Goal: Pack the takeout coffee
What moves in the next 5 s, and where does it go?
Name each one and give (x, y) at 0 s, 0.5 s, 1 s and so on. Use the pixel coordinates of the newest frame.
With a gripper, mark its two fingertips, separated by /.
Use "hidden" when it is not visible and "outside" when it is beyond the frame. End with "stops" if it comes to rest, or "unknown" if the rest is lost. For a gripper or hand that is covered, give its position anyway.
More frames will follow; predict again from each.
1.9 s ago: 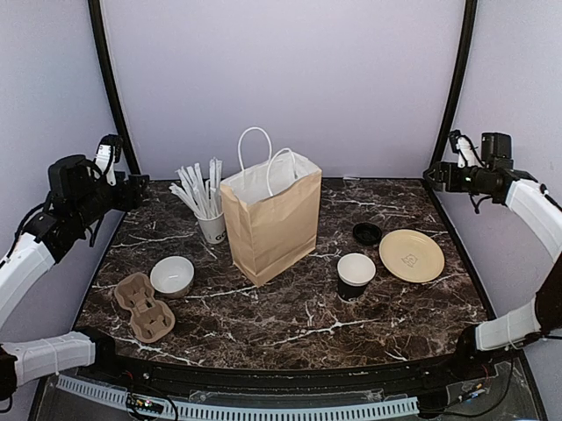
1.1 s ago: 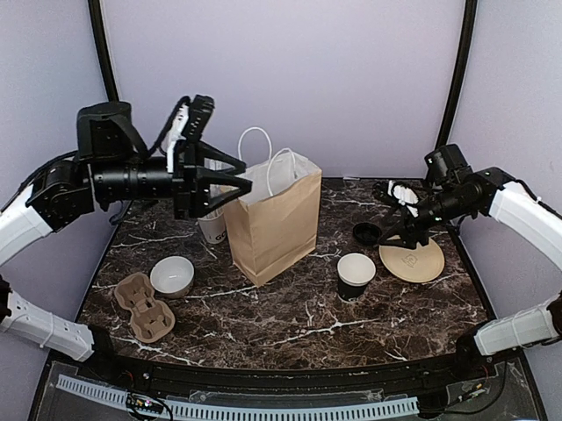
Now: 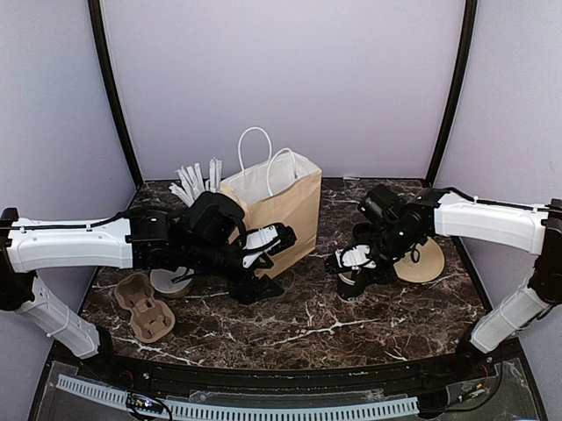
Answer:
black paper coffee cup: (354, 277) (335, 288) stops
black plastic lid: (367, 233) hidden hidden (367, 233) (367, 233) (367, 233) (367, 233) (368, 233) (367, 229) (360, 211) (351, 186)
robot's left gripper: (272, 266)/(282, 293) (253, 263)/(264, 289) (246, 257)/(259, 282) (249, 262)/(261, 287) (257, 269)/(267, 294) (260, 267)/(271, 294) (261, 270)/(272, 296) (261, 270)/(272, 296) (261, 270)/(272, 296) (268, 249)/(281, 279) (299, 179)/(322, 222)
robot's right gripper: (356, 288)/(354, 280) (335, 298)/(334, 297) (330, 306)/(328, 299) (339, 287)/(332, 268) (378, 228)/(383, 214) (364, 230)/(370, 222) (360, 240)/(364, 233) (361, 242)/(363, 239) (362, 243)/(363, 242) (355, 219)/(355, 219) (352, 186)/(352, 185)

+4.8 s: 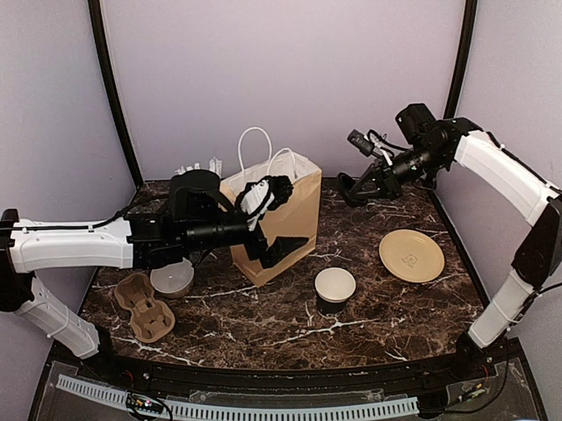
black paper coffee cup: (334, 291) (334, 291) (334, 291) (334, 291) (334, 291) (334, 291) (334, 291) (331, 293) (319, 304) (312, 313) (312, 315)
black plastic lid: (351, 189) (349, 177) (349, 174) (350, 174) (349, 175) (342, 186) (317, 221) (287, 241) (278, 255) (293, 275) (303, 293)
robot's left gripper: (287, 201)/(307, 242) (316, 176)/(340, 220) (328, 158)/(357, 200) (334, 160)/(361, 198) (335, 162)/(359, 194) (331, 178)/(352, 207) (305, 202)/(319, 233) (270, 229)/(282, 259) (269, 236)/(279, 267) (284, 262)/(291, 292) (296, 283)/(303, 310)
robot's right gripper: (351, 196)/(351, 196) (357, 181)/(356, 180) (359, 179)/(358, 179) (360, 180)/(358, 179) (360, 180)/(359, 179) (377, 184)/(375, 180) (365, 259)/(370, 253) (344, 289)/(347, 284) (325, 304)/(327, 298) (320, 303)/(323, 294) (350, 262)/(355, 253)

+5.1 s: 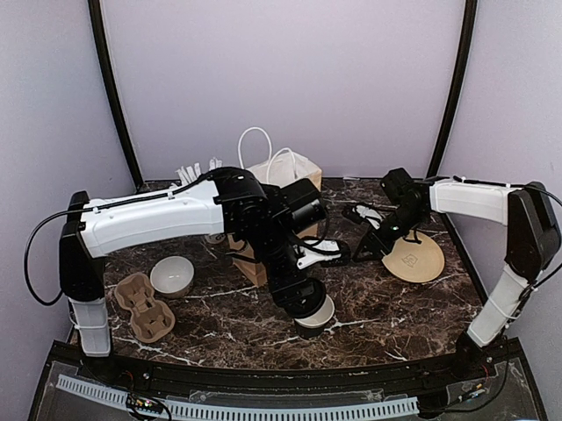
black plastic lid: (305, 297) (310, 302) (313, 303) stops
robot's left gripper: (300, 283)/(306, 310) (305, 287)/(311, 314) (307, 288)/(313, 315) (312, 286)/(319, 323) (306, 273)/(315, 313) (270, 298)/(290, 318) (280, 296)/(300, 304) (285, 293)/(302, 298) (291, 297)/(305, 302) (294, 297)/(308, 302) (296, 298)/(308, 302)
robot's right gripper: (354, 260)/(360, 250) (354, 261)/(360, 252) (354, 261)/(360, 252) (355, 260)/(360, 251) (362, 236)/(369, 226) (360, 279)/(363, 278) (345, 300)/(345, 300) (341, 302)/(340, 303) (338, 304)/(338, 305) (338, 305)/(338, 307) (337, 308)/(339, 309)

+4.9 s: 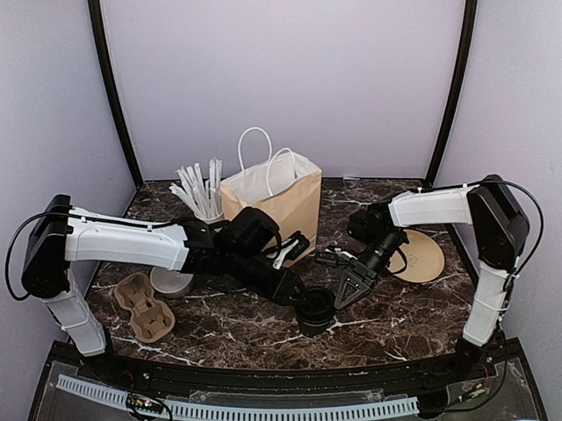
robot's left gripper: (296, 297)/(309, 302) (295, 300)/(307, 304) (284, 290)/(304, 298) (283, 284)/(298, 288) (288, 288)/(302, 288) (288, 289)/(300, 289) (292, 292)/(301, 292) (291, 295)/(297, 295) (289, 293)/(297, 293) (283, 259)/(300, 263) (252, 171)/(282, 187)
robot's right gripper: (337, 308)/(339, 309) (337, 309)/(339, 310) (335, 289)/(338, 288) (346, 292)/(348, 290) (342, 305)/(344, 303) (340, 307)/(342, 306) (339, 307)/(342, 306) (339, 307)/(344, 307) (339, 296)/(344, 296) (354, 265)/(357, 259) (333, 289)/(325, 262)

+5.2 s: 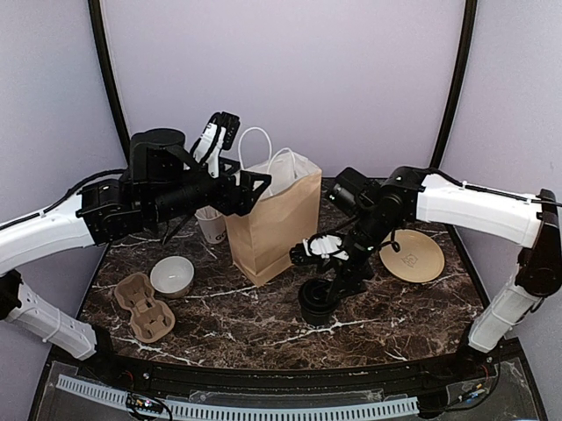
black paper coffee cup: (319, 303) (319, 303) (322, 297) (369, 235) (377, 216) stops
black plastic lid: (319, 295) (319, 295) (322, 290) (371, 223) (379, 205) stops
cardboard cup carrier: (144, 307) (144, 307) (144, 307) (144, 307) (144, 307) (144, 307) (144, 310) (143, 316) (139, 317) (139, 319) (156, 320)
robot's left gripper: (239, 165)/(270, 179) (229, 169)/(261, 181) (228, 171)/(260, 183) (213, 168)/(246, 180) (201, 186)/(235, 196) (159, 236)/(188, 237) (164, 311)/(165, 311) (169, 332)/(170, 332) (175, 325)/(176, 325) (165, 315)/(166, 316) (181, 321)/(181, 321)
robot's right gripper: (329, 301)/(320, 273) (325, 309)/(315, 278) (324, 305)/(318, 280) (368, 235)/(373, 216) (374, 207)/(386, 197) (376, 198)/(394, 188) (378, 191)/(394, 180) (376, 200)/(391, 188) (375, 202)/(390, 190) stops

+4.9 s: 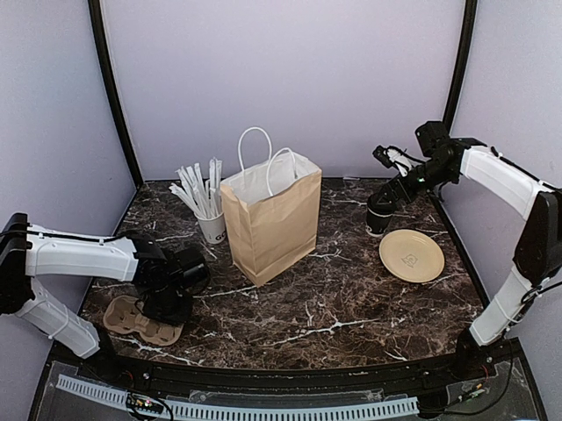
cardboard cup carrier: (144, 321) (193, 316) (242, 312) (289, 307) stops
robot's left gripper: (176, 322)/(177, 322) (231, 319)/(231, 319) (299, 311)/(299, 311) (332, 285)/(338, 289) (312, 217)/(328, 244) (223, 179)/(252, 191) (194, 182)/(226, 188) (193, 186)/(226, 192) (193, 190)/(226, 196) stops
robot's right gripper: (373, 205)/(387, 193) (374, 208)/(388, 196) (378, 212)/(393, 199) (382, 211)/(396, 198) (379, 187)/(393, 166) (316, 278)/(314, 254) (291, 315)/(291, 295) (284, 310)/(285, 293) (285, 316)/(286, 300) (285, 314)/(286, 300) (285, 311)/(286, 301)

